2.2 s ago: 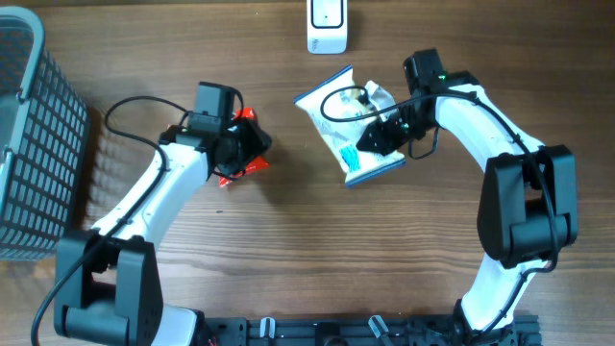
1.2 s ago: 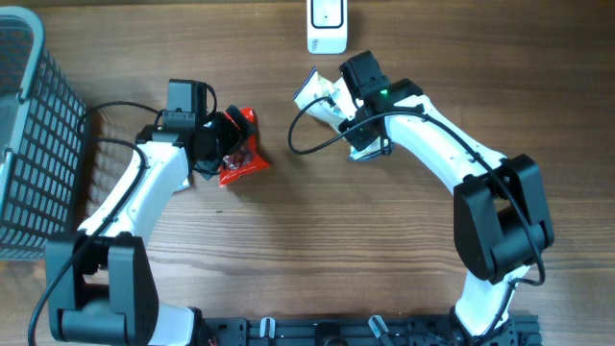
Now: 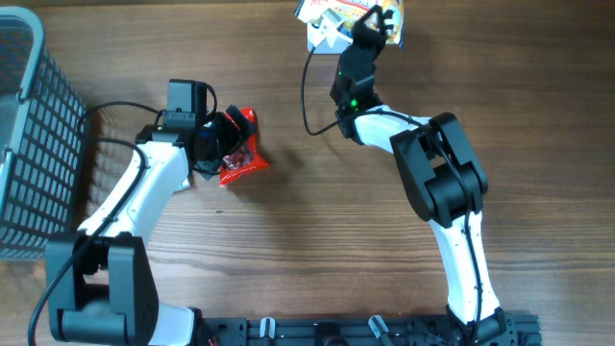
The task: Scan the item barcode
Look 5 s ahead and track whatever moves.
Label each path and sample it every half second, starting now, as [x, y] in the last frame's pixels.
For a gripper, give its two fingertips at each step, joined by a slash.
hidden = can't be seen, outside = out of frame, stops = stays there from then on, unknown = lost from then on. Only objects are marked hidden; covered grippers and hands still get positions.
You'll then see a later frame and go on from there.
white and yellow snack bag: [350, 17] [356, 12] [389, 8] [520, 49] [596, 83] [591, 100] [587, 102] hidden [587, 102] stops
red candy packet: [238, 147] [238, 147] [238, 147] [238, 147] [238, 147] [238, 147] [238, 147] [238, 147] [238, 147] [238, 147] [257, 147]
robot's left gripper: [222, 158]/[251, 127] [222, 158]/[251, 127] [222, 158]/[251, 127] [222, 158]/[251, 127] [222, 158]/[251, 127] [222, 158]/[251, 127] [222, 158]/[251, 127] [222, 158]/[251, 127] [222, 156]/[251, 126] [204, 168]/[235, 137] [228, 151]/[255, 129]
robot's right gripper: [374, 9]/[375, 8] [368, 7]/[369, 5] outside [579, 70]/[580, 69] [594, 104]/outside [576, 114]/[608, 97] [541, 86]/[596, 80] [408, 69]/[435, 84] [342, 109]/[377, 120] [346, 108]/[383, 119] [346, 108]/[384, 119]

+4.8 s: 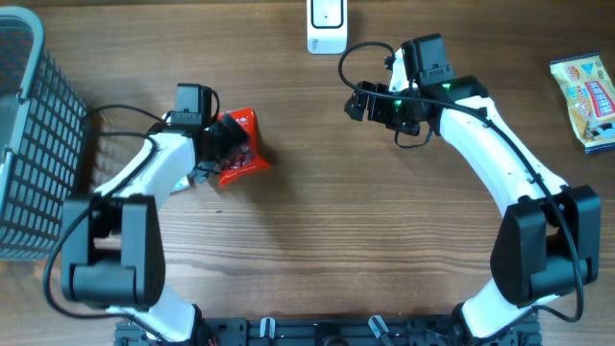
red candy packet: [238, 147] [284, 147] [313, 152] [318, 152] [318, 152] [317, 152] [320, 154] [319, 154] [316, 151] [316, 150] [324, 155]
robot's left gripper: [210, 165]/[240, 136] [266, 160]/[290, 151] [306, 179]/[327, 176] [203, 149]/[237, 130] [166, 157]/[202, 129] [163, 175]/[200, 146] [162, 175]/[199, 146] [156, 176]/[192, 144] stops
robot's right gripper: [346, 108]/[384, 119] [346, 108]/[384, 119] [346, 108]/[384, 119] [343, 107]/[380, 119] [304, 152]/[326, 140] [324, 148]/[324, 148] [330, 153]/[333, 152] [297, 168]/[322, 148] [304, 166]/[323, 146] [317, 150]/[321, 146] [295, 148]/[299, 147]

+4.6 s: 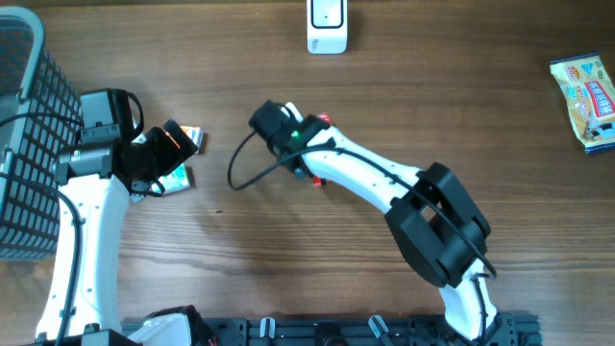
red candy packet: [316, 150] [326, 156] [336, 163] [344, 168] [348, 170] [363, 176] [374, 181] [384, 186] [394, 194] [393, 192] [385, 179]
robot's left gripper: [153, 177]/[190, 144] [153, 177]/[190, 144] [153, 177]/[190, 144] [159, 175]/[195, 142] [199, 177]/[235, 150] [208, 180]/[246, 155] [210, 178]/[247, 154] [244, 176]/[282, 156] [283, 176]/[324, 165] [290, 178]/[330, 168] [291, 176]/[331, 166]
robot's right gripper: [314, 150]/[318, 146] [303, 137]/[307, 137] [338, 156]/[342, 161] [367, 130]/[404, 137] [329, 144]/[329, 144] [340, 159]/[340, 159] [366, 155]/[367, 156] [367, 176]/[368, 176] [384, 180]/[386, 180] [393, 197]/[394, 197] [379, 179]/[380, 180]

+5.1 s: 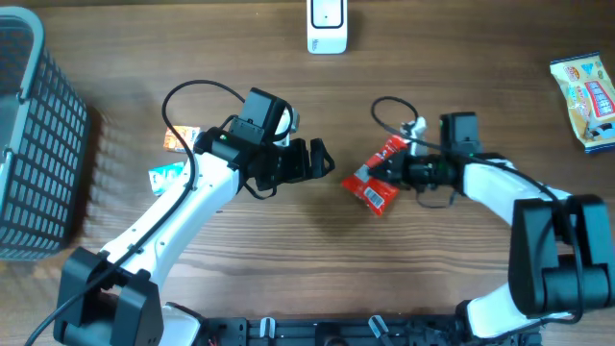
red candy packet: [381, 174] [382, 174] [384, 176] [385, 178] [384, 176] [385, 176] [388, 176] [392, 175] [399, 174] stops
robot's left gripper: [291, 176]/[331, 166] [290, 176]/[331, 167] [290, 177]/[331, 167] [294, 177]/[335, 169] [299, 180]/[340, 172] [308, 181]/[348, 175] [333, 189]/[371, 177] [351, 190]/[384, 177] [361, 182]/[366, 180] [326, 181]/[326, 181] [311, 179]/[318, 174]
robot's right gripper: [367, 170]/[369, 171] [376, 165]/[376, 165] [382, 185]/[382, 185] [399, 139]/[411, 144] [404, 176]/[404, 177] [419, 171]/[424, 173] [409, 139]/[441, 150] [425, 136]/[455, 151] [424, 138]/[455, 153] [420, 129]/[449, 140] [414, 131]/[424, 134]

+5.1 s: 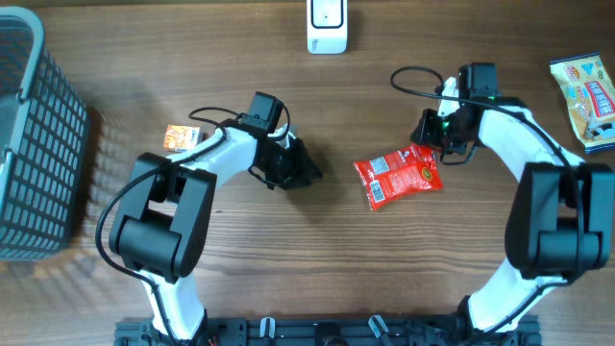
red candy packet: [399, 175] [393, 183] [388, 192] [381, 198] [371, 200] [361, 198] [353, 195] [346, 192] [345, 193] [347, 190] [347, 188]
robot's left gripper: [312, 181]/[320, 176] [315, 184]/[329, 176] [309, 190]/[331, 175] [323, 200]/[341, 191] [347, 195]/[358, 189] [348, 187]/[348, 187] [322, 169]/[322, 169] [331, 177]/[331, 177] [325, 198]/[340, 186] [338, 188]/[338, 188] [332, 180]/[332, 180]
robot's right gripper: [413, 137]/[421, 140] [420, 170]/[422, 171] [391, 172]/[421, 184] [380, 188]/[404, 196] [370, 197]/[388, 207] [361, 195]/[379, 207] [355, 185]/[372, 198] [355, 190]/[365, 199] [346, 191]/[359, 204] [342, 190]/[356, 204] [346, 194]/[349, 198]

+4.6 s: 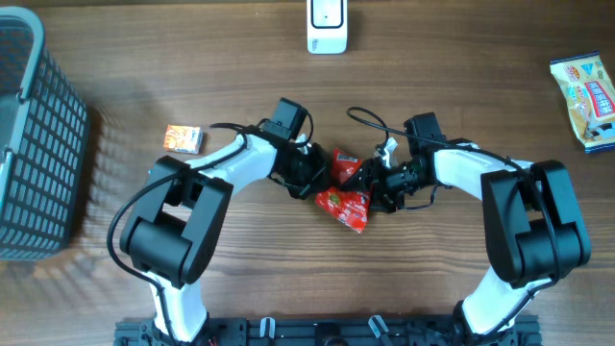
red candy packet: [348, 189] [347, 187] [347, 185] [363, 134] [397, 86] [411, 38] [381, 15] [370, 8] [366, 4] [404, 2] [559, 29]
robot's left gripper: [337, 186]/[338, 185] [331, 180]/[331, 180] [324, 181]/[332, 172] [271, 159]/[301, 136] [218, 157]/[258, 132] [193, 161]/[232, 134] [184, 164]/[222, 135] stops
robot's right gripper: [341, 189]/[355, 203] [346, 195]/[349, 197] [352, 194]/[355, 196] [368, 141]/[373, 141] [409, 110]/[415, 109] [420, 45]/[426, 43] [386, 20]/[389, 17] [345, 22]/[345, 19] outside outside [611, 57]/outside

